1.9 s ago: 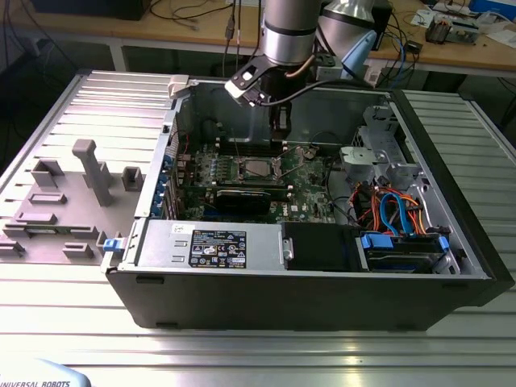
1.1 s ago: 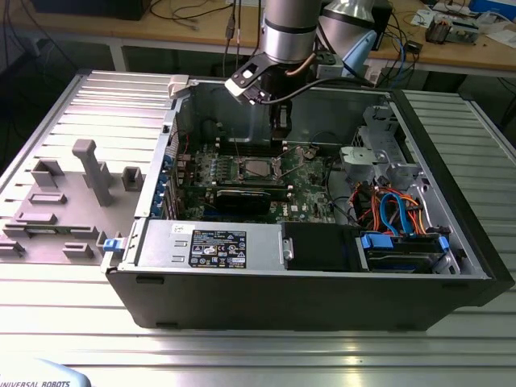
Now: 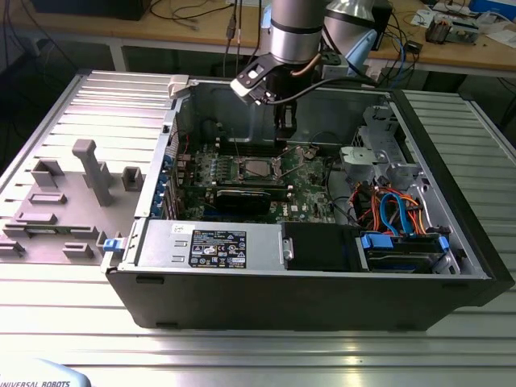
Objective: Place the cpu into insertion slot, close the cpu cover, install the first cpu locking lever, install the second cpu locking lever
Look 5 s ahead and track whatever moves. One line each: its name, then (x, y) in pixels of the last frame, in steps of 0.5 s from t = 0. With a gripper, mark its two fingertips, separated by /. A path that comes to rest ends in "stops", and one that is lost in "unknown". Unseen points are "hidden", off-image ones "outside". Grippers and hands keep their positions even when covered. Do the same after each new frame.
gripper: (280, 147)/(280, 147) (280, 147)/(280, 147) (282, 147)/(282, 147) (288, 147)/(288, 147) (293, 148)/(293, 147) (298, 148)/(298, 148) (299, 148)/(299, 148) (300, 148)/(300, 148) (306, 148)/(306, 148) stops

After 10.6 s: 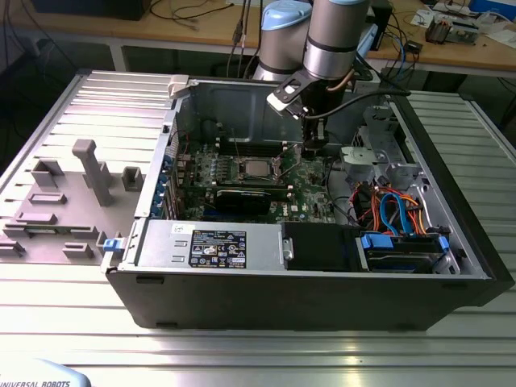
gripper: (307, 156)/(307, 156) (307, 156)/(307, 156) (306, 156)/(306, 156) (304, 156)/(304, 156) (303, 156)/(303, 156) (301, 156)/(301, 156) (300, 156)/(300, 156) (299, 156)/(299, 156) stops

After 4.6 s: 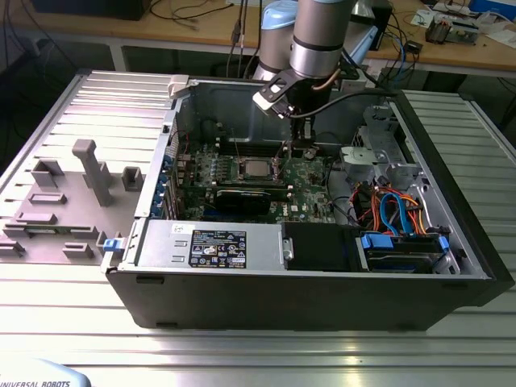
metal CPU cover: (281, 158) (281, 158) (281, 158) (280, 158) (278, 157) (277, 157) (277, 157) (277, 157) (270, 161) (258, 168) (258, 168)
gripper: (296, 156)/(296, 155) (294, 156)/(294, 155) (293, 156)/(293, 155) (292, 156)/(292, 155) (290, 155)/(290, 155) (286, 155)/(286, 155) (285, 155)/(285, 155) (285, 155)/(285, 155) (285, 155)/(285, 155) (281, 155)/(281, 155) (278, 156)/(278, 156)

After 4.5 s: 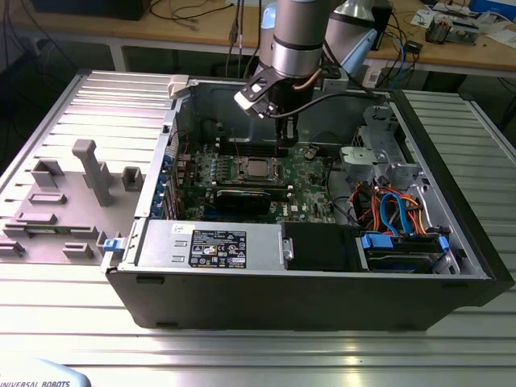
gripper: (281, 155)/(281, 155) (278, 156)/(278, 156) (275, 157)/(275, 157) (275, 158)/(275, 158) (274, 158)/(274, 158) (273, 158)/(273, 158) (272, 158)/(272, 158) (270, 158)/(270, 158) (267, 158)/(267, 158) (260, 158)/(260, 158) (255, 159)/(255, 159)

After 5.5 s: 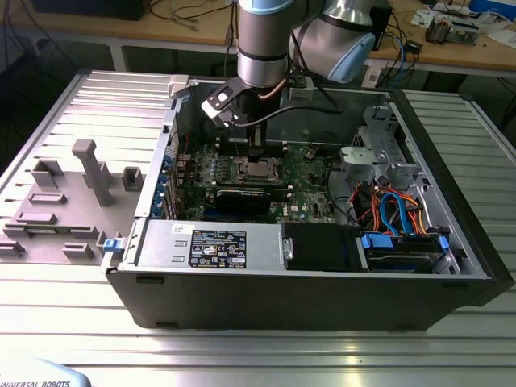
gripper: (253, 161)/(253, 161) (251, 164)/(251, 163) (249, 166)/(249, 166) (248, 169)/(248, 169) (248, 167)/(248, 167) (247, 166)/(247, 166) stops

